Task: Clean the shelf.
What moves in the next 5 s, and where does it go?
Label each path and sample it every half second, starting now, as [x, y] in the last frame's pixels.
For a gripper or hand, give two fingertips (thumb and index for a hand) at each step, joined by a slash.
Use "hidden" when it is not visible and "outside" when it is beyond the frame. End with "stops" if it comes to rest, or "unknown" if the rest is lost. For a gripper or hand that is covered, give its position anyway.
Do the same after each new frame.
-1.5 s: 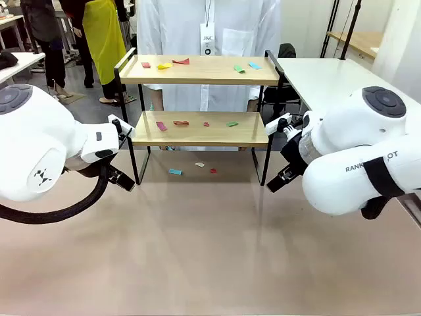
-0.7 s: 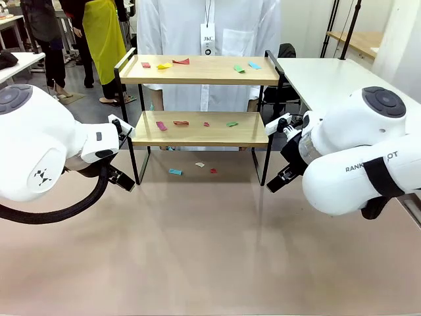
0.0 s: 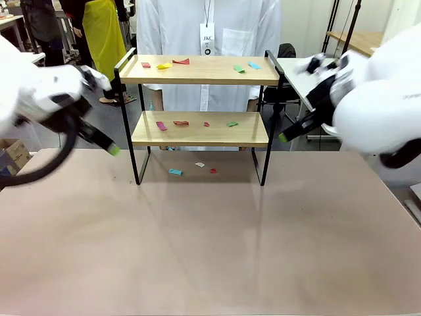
teal microfiber duster: [162, 134] [162, 134] [161, 134] [160, 134] [160, 134] [160, 134] [160, 134] [160, 134] [160, 134] [158, 135] [155, 113]
hand on the left: [171, 144]/[165, 150] [171, 144]/[165, 150] [170, 144]/[165, 150] [170, 144]/[164, 150] [169, 144]/[163, 150] [169, 144]/[163, 150] [169, 144]/[163, 150] [169, 144]/[163, 150] [169, 144]/[164, 150] [167, 142]/[162, 149] [153, 118]/[144, 125]
robot's left gripper: [115, 153]/[95, 141] [56, 134]/[57, 121] [43, 139]/[48, 123] [43, 139]/[49, 123] [39, 124]/[48, 111] [32, 115]/[41, 101] [30, 110]/[39, 96] stops
robot's right gripper: [308, 125]/[283, 137] [358, 110]/[340, 122] [373, 116]/[360, 128] [374, 112]/[361, 124] [381, 101]/[374, 113] [384, 104]/[378, 114] [390, 92]/[384, 103] stops

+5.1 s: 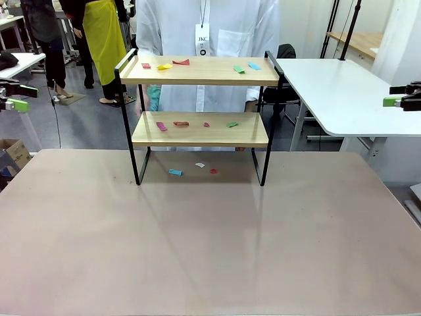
teal microfiber duster: [154, 109] [136, 100] [118, 91] [114, 84] [112, 85] [109, 85] [109, 85] [107, 85] [105, 86] stops
hand on the left: [151, 113]/[141, 120] [131, 98]/[120, 103] [111, 83]/[99, 87] [105, 76]/[95, 80] [102, 78]/[93, 82] [98, 79]/[90, 84] [98, 80]/[90, 86] [96, 81]/[89, 88] [95, 83]/[87, 90] stops
hand on the right: [236, 144]/[238, 151] [241, 141]/[244, 148] [246, 138]/[249, 146] [251, 138]/[254, 145] [249, 141]/[251, 148] [244, 143]/[247, 150] [241, 144]/[243, 150] stops
robot's left gripper: [29, 109]/[38, 95] [29, 109]/[38, 95] [29, 109]/[38, 95] [29, 109]/[38, 95] [29, 108]/[38, 94] [10, 57]/[19, 50] [27, 35]/[18, 33] [66, 61]/[43, 55] [78, 90]/[54, 84] [81, 89]/[57, 82] [95, 103]/[70, 94]

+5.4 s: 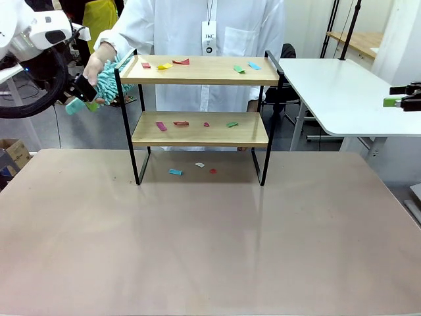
teal microfiber duster: [103, 88] [103, 88] [103, 89] [102, 89] [102, 90] [91, 94] [63, 102] [39, 119] [33, 162] [28, 176] [28, 175]
hand on the left: [93, 84]/[86, 92] [93, 85]/[86, 92] [96, 85]/[89, 90] [92, 80]/[82, 83] [121, 99]/[110, 102] [168, 136]/[163, 145] [168, 139]/[163, 147] [168, 141]/[163, 149] [168, 141]/[163, 149] [179, 129]/[173, 139] [209, 107]/[202, 119]
robot's left gripper: [90, 110]/[72, 104] [86, 110]/[78, 107] [83, 107]/[79, 105] [79, 105]/[75, 104] [80, 107]/[76, 106] [74, 107]/[70, 106] [1, 94]/outside outside outside outside outside

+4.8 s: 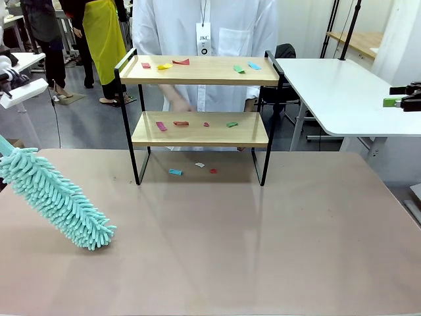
teal microfiber duster: [28, 175] [28, 175] [28, 175] [28, 175] [28, 175] [87, 168] [149, 158] [185, 148] [192, 146] [198, 144] [213, 136]
hand on the left: [196, 111]/[189, 124] [228, 101]/[222, 111] [228, 106]/[221, 117] [228, 107]/[222, 118] [228, 107]/[222, 118] [228, 108]/[221, 117] [219, 109]/[213, 118] [200, 114]/[194, 124] [183, 128]/[178, 137] [170, 140]/[164, 148] [170, 140]/[164, 148]
hand on the right: [236, 144]/[239, 151] [237, 144]/[240, 151] [244, 143]/[246, 150] [248, 140]/[251, 147] [247, 141]/[249, 148] [242, 143]/[244, 150] [237, 144]/[240, 151] stops
robot's left gripper: outside outside outside outside outside outside [91, 144]/[91, 140] [118, 148]/[117, 144] [123, 152]/[122, 149] [145, 157]/[141, 155] [179, 154]/[174, 152]

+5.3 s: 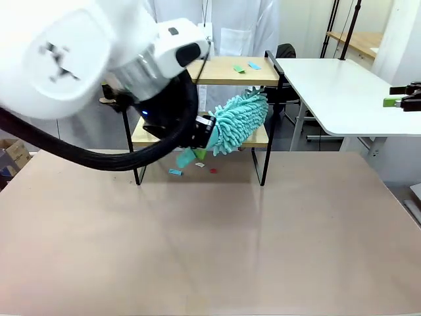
teal microfiber duster: [227, 129] [237, 126] [240, 128] [241, 128] [232, 128] [209, 128] [184, 128] [162, 127] [147, 123] [151, 116] [158, 111]
magenta paper scrap: hidden [161, 126] hidden hidden hidden [161, 126] hidden hidden [160, 161] stops
red paper strip: hidden hidden hidden hidden hidden [181, 123] hidden hidden [148, 179] stops
robot's left gripper: [202, 154]/[196, 153] [227, 154]/[221, 154] [240, 156]/[235, 156] [242, 162]/[237, 162] [230, 164]/[225, 164] [207, 164]/[202, 164] [179, 164]/[174, 164] [142, 163]/[137, 162] [116, 157]/[111, 155] [126, 141]/[120, 139] [138, 140]/[133, 138]

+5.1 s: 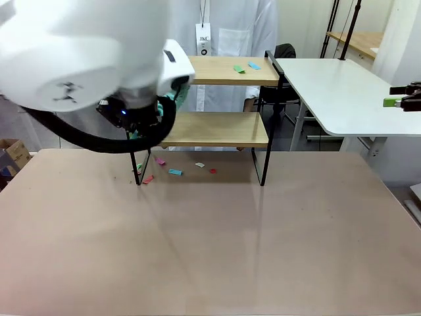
teal microfiber duster: [160, 111] [190, 125] [163, 139] [95, 166] [44, 193] [40, 196] stops
hand on the left: outside [170, 141]/[165, 148] [170, 141]/[165, 148] [170, 141]/[165, 148] [170, 141]/[165, 148] [170, 141]/[165, 148] [170, 141]/[165, 148] [170, 141]/[165, 148] [173, 141]/[168, 148] [177, 140]/[172, 148] [182, 138]/[177, 145]
hand on the right: [236, 144]/[239, 151] [236, 144]/[239, 151] [236, 144]/[239, 151] [236, 144]/[239, 151] [236, 144]/[239, 151] [237, 144]/[239, 151] [229, 141]/[232, 149] [212, 138]/[215, 148] [210, 148]/[214, 155] [211, 154]/[216, 159] [212, 154]/[216, 160]
robot's left gripper: [142, 137]/[136, 135] [147, 150]/[143, 148] [99, 157]/[97, 154] [8, 152]/[11, 148] outside outside stops

